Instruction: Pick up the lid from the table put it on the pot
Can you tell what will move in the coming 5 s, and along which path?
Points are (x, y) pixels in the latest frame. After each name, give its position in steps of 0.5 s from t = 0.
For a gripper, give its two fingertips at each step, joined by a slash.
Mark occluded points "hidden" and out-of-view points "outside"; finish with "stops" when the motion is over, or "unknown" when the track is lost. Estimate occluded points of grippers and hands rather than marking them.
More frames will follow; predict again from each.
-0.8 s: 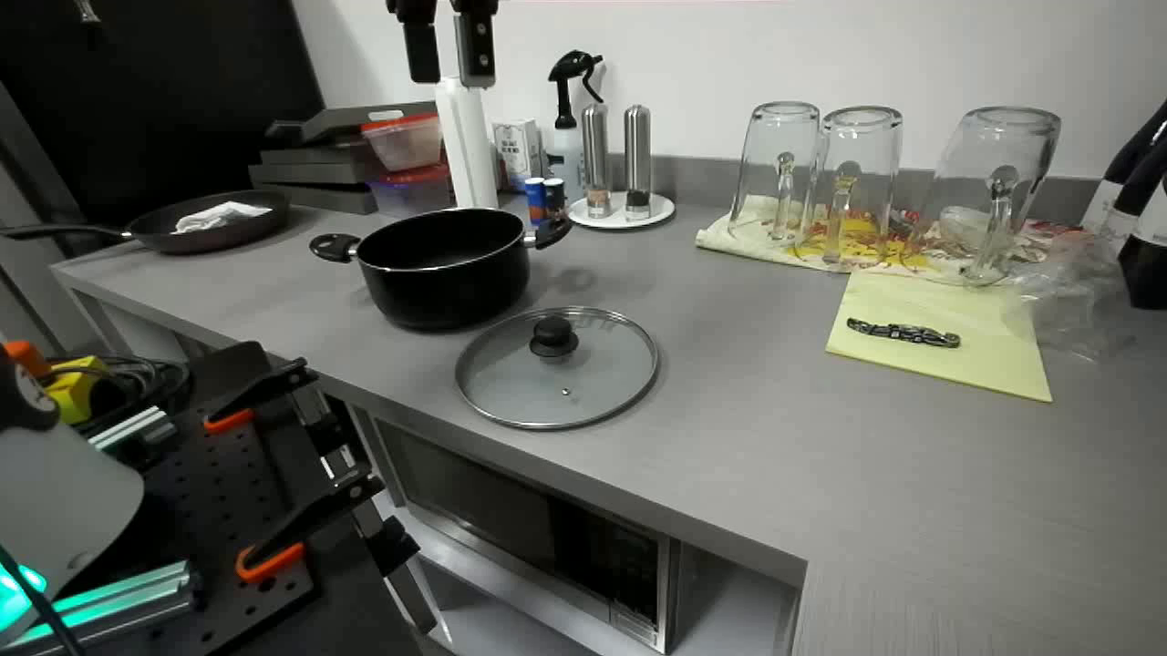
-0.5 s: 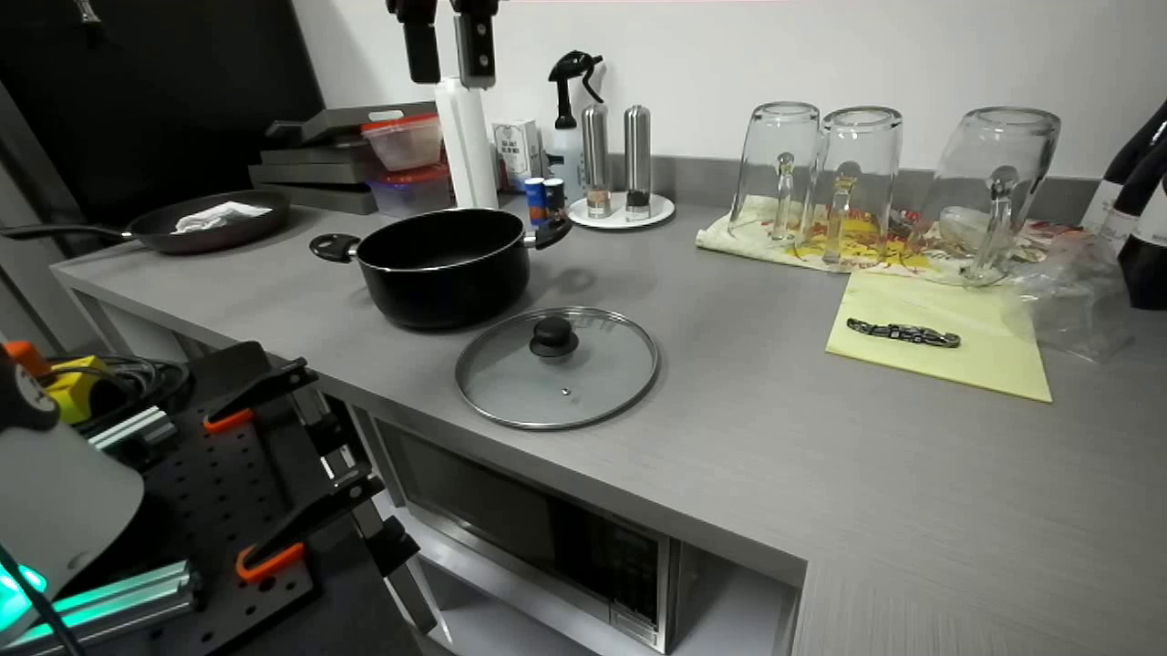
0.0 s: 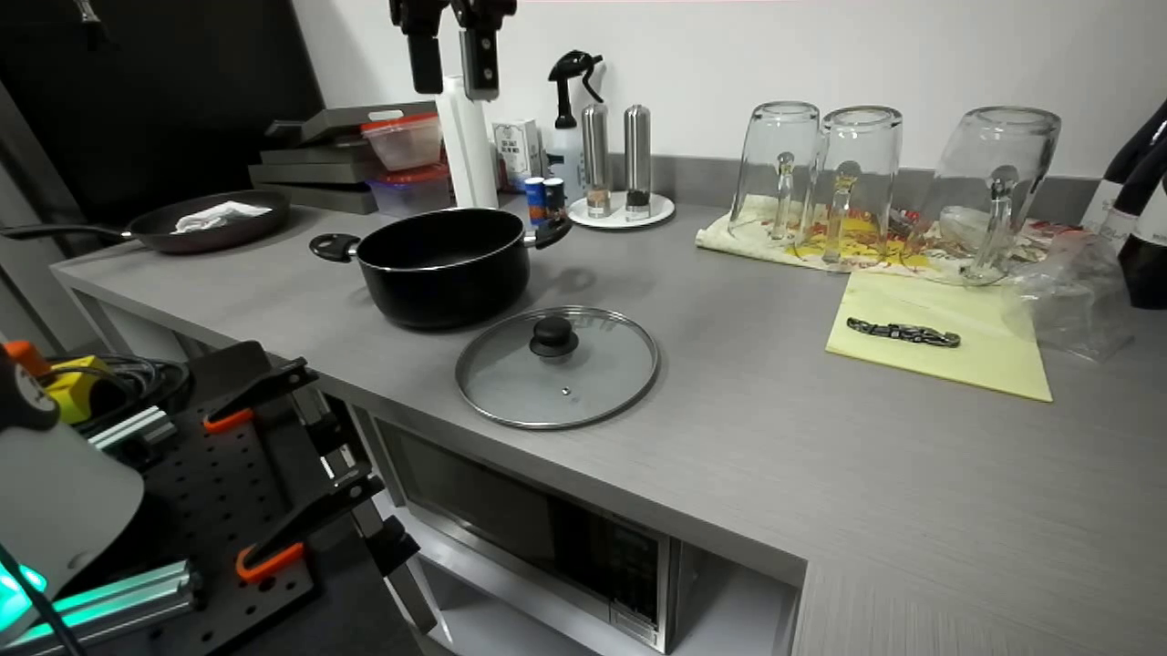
glass lid with black knob: (556, 366) (556, 366) (556, 366) (556, 366) (556, 366) (556, 366) (556, 366) (557, 366) (562, 366) (586, 343) (599, 270)
gripper: (487, 102)/(436, 99) (526, 161)/(472, 153) (561, 241)/(509, 225) (579, 289)/(529, 270) (588, 327)/(541, 303) (586, 344)/(544, 317) (585, 347)/(543, 320) (573, 351)/(541, 330) (569, 346)/(547, 332) (593, 327)/(567, 314) (614, 239)/(583, 235)

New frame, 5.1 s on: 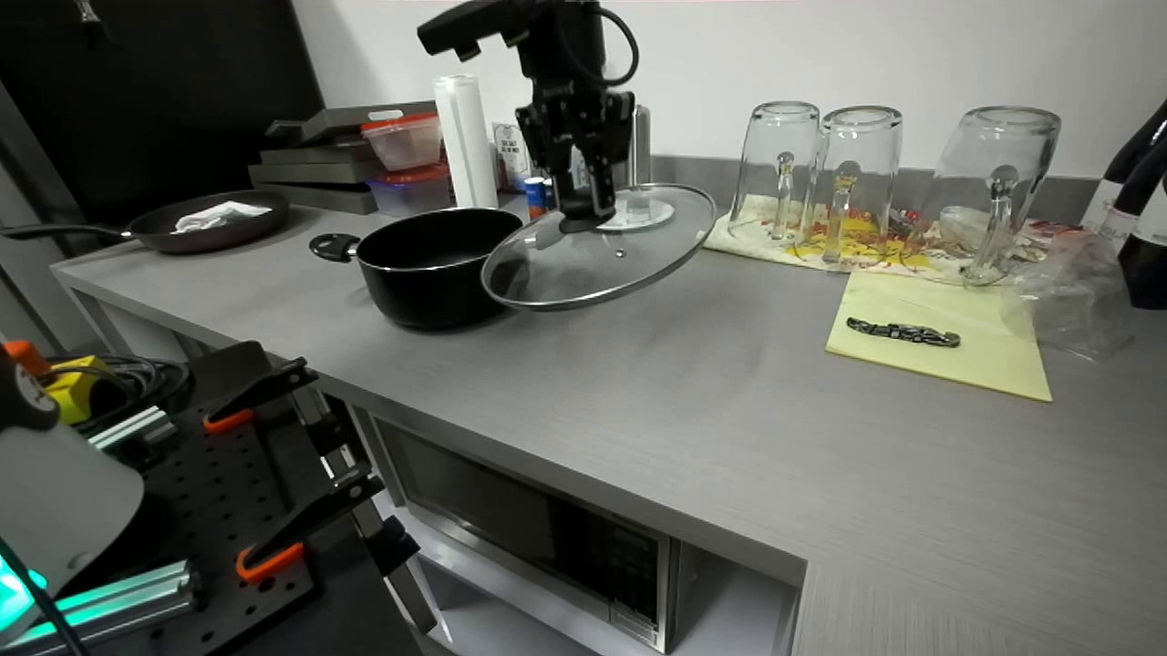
glass lid with black knob: (600, 246) (535, 181) (508, 189) (484, 202) (467, 213) (457, 223) (454, 228) (443, 233) (435, 237) stops
gripper: (605, 215)/(573, 213) (545, 145)/(513, 151) (505, 143)/(474, 148) (497, 175)/(466, 178) (482, 189)/(451, 192) (472, 198)/(441, 201) (469, 205)/(439, 207) (461, 206)/(430, 210) (449, 212)/(418, 216) (455, 210)/(410, 215) (462, 204)/(402, 211)

